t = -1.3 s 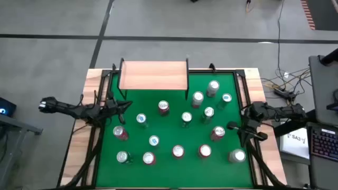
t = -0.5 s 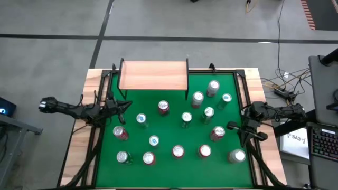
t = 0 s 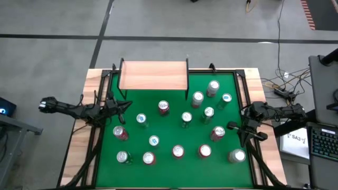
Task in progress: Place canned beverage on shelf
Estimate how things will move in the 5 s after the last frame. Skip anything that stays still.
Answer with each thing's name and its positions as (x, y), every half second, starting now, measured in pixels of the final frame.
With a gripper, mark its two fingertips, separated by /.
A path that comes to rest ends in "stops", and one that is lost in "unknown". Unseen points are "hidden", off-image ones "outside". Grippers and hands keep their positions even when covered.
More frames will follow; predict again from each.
robot's left gripper: (132, 101)/(132, 101) (132, 101)/(132, 101) (132, 101)/(132, 101) (132, 101)/(132, 101) (132, 101)/(132, 101) (132, 101)/(132, 101) (128, 96)/(128, 96) (123, 93)/(123, 93) (125, 95)/(125, 95) (133, 97)/(133, 97) (147, 105)/(148, 106)
robot's right gripper: (240, 148)/(240, 148) (240, 148)/(240, 148) (240, 148)/(240, 148) (240, 148)/(240, 148) (240, 148)/(240, 148) (240, 148)/(240, 148) (246, 147)/(246, 147) (219, 115)/(219, 115) (208, 114)/(208, 114) (198, 114)/(198, 114) (189, 111)/(189, 111)

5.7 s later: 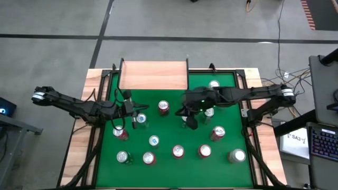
robot's left gripper: (149, 106)/(149, 106) (149, 105)/(149, 105) (149, 105)/(149, 105) (149, 105)/(149, 105) (148, 102)/(148, 102) (144, 96)/(144, 96) stops
robot's right gripper: (175, 115)/(175, 115) (179, 120)/(179, 120) (169, 121)/(169, 121) (164, 120)/(164, 120) (161, 122)/(161, 122) (179, 121)/(179, 121) (188, 117)/(188, 115) (186, 119)/(188, 108) (186, 122)/(188, 109) stops

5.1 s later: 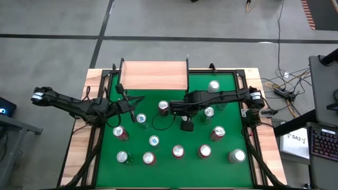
green soda can: (186, 120) (186, 120) (186, 120) hidden hidden hidden hidden (164, 91) (161, 82) hidden hidden
robot's right gripper: (185, 123)/(186, 110) (186, 123)/(188, 111) (186, 124)/(188, 111) (185, 124)/(187, 112) (185, 125)/(186, 114) (184, 122)/(187, 113) (176, 114)/(179, 103) (165, 96)/(169, 85) (164, 83)/(172, 74) (177, 82)/(184, 74) (178, 82)/(185, 74)

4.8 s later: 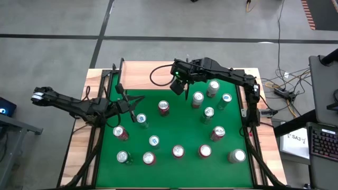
robot's right gripper: (177, 82)/(185, 75) (178, 83)/(186, 75) (178, 82)/(185, 75) (177, 82)/(185, 74) (177, 82)/(185, 74) (169, 76)/(178, 69) (168, 76)/(177, 69) (166, 68)/(175, 60) (187, 68)/(192, 63) (183, 71)/(183, 71) (176, 77)/(176, 77)

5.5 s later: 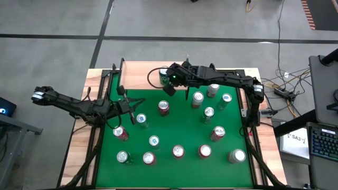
green soda can: (165, 75) (165, 75) (165, 75) (162, 76) (159, 76) (158, 76) (158, 75) (158, 75) (157, 73) stops
robot's right gripper: (170, 78)/(171, 78) (175, 75)/(175, 75) (175, 74)/(175, 74) (169, 76)/(169, 76) (163, 80)/(163, 80) (164, 82)/(164, 82) (162, 80)/(162, 80) (158, 80)/(158, 80) (157, 80)/(157, 80) (162, 79)/(162, 79) (159, 77)/(159, 77)

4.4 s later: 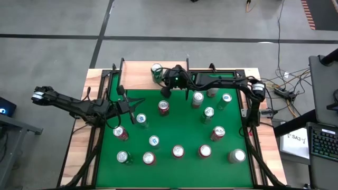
green soda can: (157, 73) (155, 72) (155, 72) (154, 71) (154, 69) (154, 68) (154, 67) stops
robot's right gripper: (162, 80)/(162, 80) (160, 78)/(160, 78) (157, 80)/(157, 80) (154, 77)/(154, 77) (155, 74)/(155, 74) (155, 72)/(155, 72) (155, 71)/(155, 71) stops

